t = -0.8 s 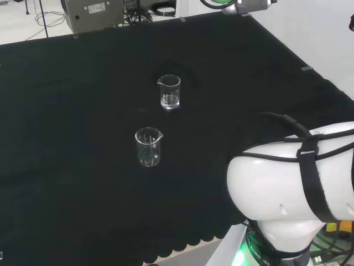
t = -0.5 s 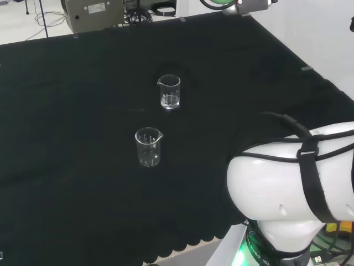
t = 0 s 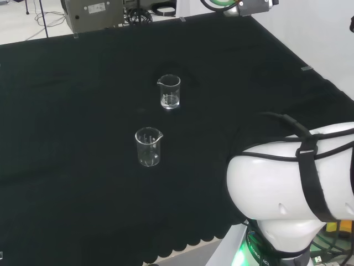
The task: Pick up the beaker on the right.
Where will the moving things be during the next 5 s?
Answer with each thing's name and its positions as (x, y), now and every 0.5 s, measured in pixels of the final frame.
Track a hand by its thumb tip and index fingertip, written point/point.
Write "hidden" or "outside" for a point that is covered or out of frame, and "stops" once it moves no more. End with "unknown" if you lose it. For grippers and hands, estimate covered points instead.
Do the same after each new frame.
five-fingered robot hand: outside outside outside (180, 17)/(191, 1) (179, 24)/(188, 3) (180, 42)/(187, 19) (180, 68)/(182, 46) (174, 79)/(173, 56) (172, 86)/(169, 62) (171, 90)/(167, 65) (168, 94)/(164, 68)

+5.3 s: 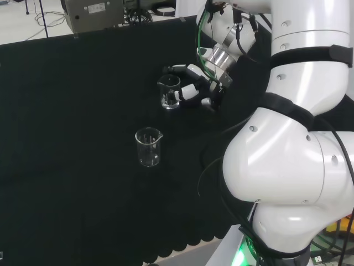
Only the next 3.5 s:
glass beaker with clear liquid: (170, 92) (170, 92) (170, 92) (169, 92) (170, 93) (172, 87) (178, 79) (184, 74)
five-fingered robot hand: (168, 96)/(164, 70) (167, 96)/(163, 71) (165, 97)/(162, 72) (165, 97)/(161, 75) (163, 97)/(162, 79) (164, 92)/(165, 73) (169, 86)/(171, 65) (175, 83)/(175, 60)

